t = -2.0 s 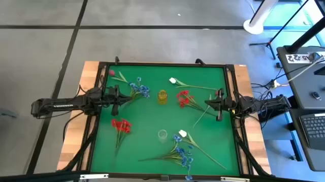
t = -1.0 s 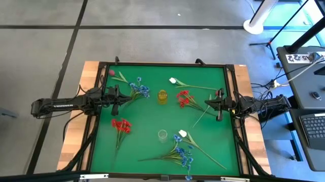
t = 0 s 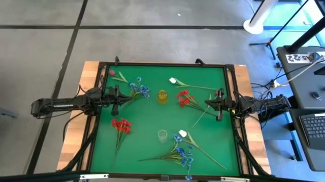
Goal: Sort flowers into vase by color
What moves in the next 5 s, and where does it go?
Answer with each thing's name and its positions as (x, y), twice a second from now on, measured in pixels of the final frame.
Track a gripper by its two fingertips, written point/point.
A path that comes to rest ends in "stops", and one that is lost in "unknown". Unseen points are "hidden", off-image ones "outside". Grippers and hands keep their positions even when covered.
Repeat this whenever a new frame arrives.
dark pink tulip: (208, 107) (208, 107) (208, 107) (208, 107) (208, 107) (208, 107) (208, 107) (208, 107) (208, 107) (205, 93) (203, 80)
white tulip: (188, 84) (188, 84) (188, 84) (188, 84) (188, 84) (188, 84) (188, 84) (188, 84) (188, 84) (171, 83) (154, 82)
robot's right gripper: (205, 102)/(205, 102) (205, 102)/(205, 102) (205, 102)/(205, 102) (208, 100)/(208, 100) (206, 96)/(206, 96) (206, 110)/(208, 107) (205, 109)/(212, 106) (205, 105)/(213, 105) (206, 104)/(213, 105) (207, 101)/(208, 101) (200, 81)/(200, 81)

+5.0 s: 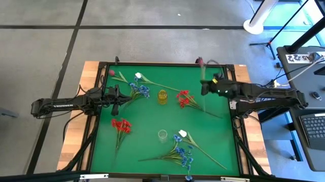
dark pink tulip: (203, 80) (186, 70) (171, 71) (165, 75) (166, 77) (168, 79) (165, 78) stops
white tulip: (154, 82) (154, 82) (154, 82) (154, 82) (154, 82) (154, 82) (154, 82) (154, 82) (154, 82) (156, 77) (165, 58)
robot's right gripper: (200, 81)/(200, 81) (180, 74)/(180, 74) (166, 74)/(166, 74) (161, 78)/(162, 77) (161, 85)/(162, 78) (172, 88)/(174, 79) (174, 89)/(177, 81) (173, 90)/(176, 82) (174, 89)/(176, 84) (176, 85)/(177, 84) (184, 71)/(184, 71)

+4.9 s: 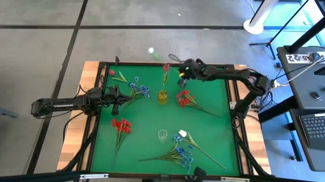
white tulip: (163, 61) (171, 45) (174, 47) (167, 74) (161, 101) (148, 116) (144, 119) (144, 119) (143, 115) stops
robot's left gripper: (132, 99)/(132, 99) (132, 99)/(132, 99) (132, 99)/(132, 99) (132, 99)/(132, 99) (132, 99)/(132, 99) (132, 99)/(132, 99) (131, 96)/(131, 96) (127, 96)/(127, 96) (139, 107)/(139, 107) (156, 117)/(155, 123) (156, 119)/(153, 127)
robot's right gripper: (181, 73)/(181, 73) (192, 64)/(192, 64) (197, 76)/(197, 76) (193, 108)/(193, 108) (179, 121)/(179, 121) (166, 129)/(166, 129) (164, 131)/(164, 131) (164, 131)/(164, 131) (163, 127)/(163, 127) stops

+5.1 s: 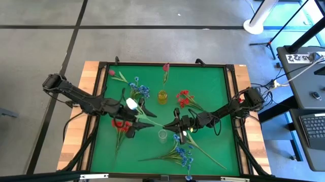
white tulip: (143, 114) (143, 109) (145, 106) (149, 106) (156, 108) (154, 113) (156, 122) (153, 120) (149, 117) (147, 114) (144, 112)
clear glass vase: (162, 135) (162, 135) (162, 135) (162, 135) (162, 135) (162, 134) (161, 134) (161, 134) (159, 133) (157, 130) (154, 128)
robot's left gripper: (156, 117)/(154, 125) (156, 119)/(155, 121) (156, 118)/(156, 119) (157, 122)/(157, 122) (160, 123)/(160, 123) (160, 122)/(159, 128) (157, 123)/(156, 131) (150, 120)/(150, 128) (138, 113)/(140, 121) (148, 122)/(149, 130) (148, 122)/(148, 130)
robot's right gripper: (163, 127)/(163, 127) (163, 127)/(163, 127) (164, 129)/(163, 123) (176, 121)/(176, 110) (179, 118)/(180, 107) (181, 114)/(183, 104) (187, 110)/(189, 100) (188, 110)/(190, 100) (196, 106)/(200, 98) stops

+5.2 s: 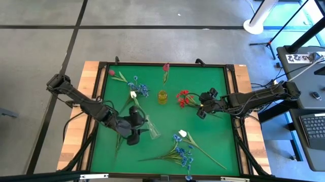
robot's left gripper: (148, 122)/(148, 130) (149, 124)/(149, 132) (143, 122)/(147, 127) (141, 121)/(145, 124) (142, 119)/(146, 123) (143, 116)/(147, 121) (147, 112)/(149, 117) (148, 112)/(148, 115) (146, 115)/(145, 118) (147, 113)/(147, 116) (149, 117)/(149, 120)
robot's right gripper: (195, 105)/(199, 97) (193, 105)/(198, 97) (192, 104)/(196, 97) (183, 111)/(185, 102) (179, 116)/(181, 107) stops

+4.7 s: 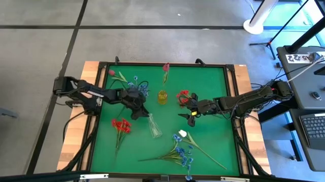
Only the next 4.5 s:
clear glass vase: (154, 126) (157, 128) (158, 129) (158, 130) (158, 131) (157, 132) (156, 132) (157, 131) (160, 129) (162, 127)
robot's left gripper: (149, 114)/(149, 117) (150, 118)/(149, 121) (151, 119)/(151, 120) (154, 118)/(154, 118) (156, 119)/(156, 119) (149, 108)/(149, 108) (140, 109)/(140, 109) (139, 112)/(140, 116) (137, 110)/(138, 116) (135, 110)/(136, 115)
robot's right gripper: (178, 114)/(180, 105) (178, 114)/(180, 105) (178, 113)/(180, 105) (178, 113)/(180, 105) (178, 115)/(180, 106) (174, 116)/(176, 108) (164, 124)/(167, 117) (156, 127)/(160, 121) (151, 125)/(157, 120) (154, 124)/(158, 120)

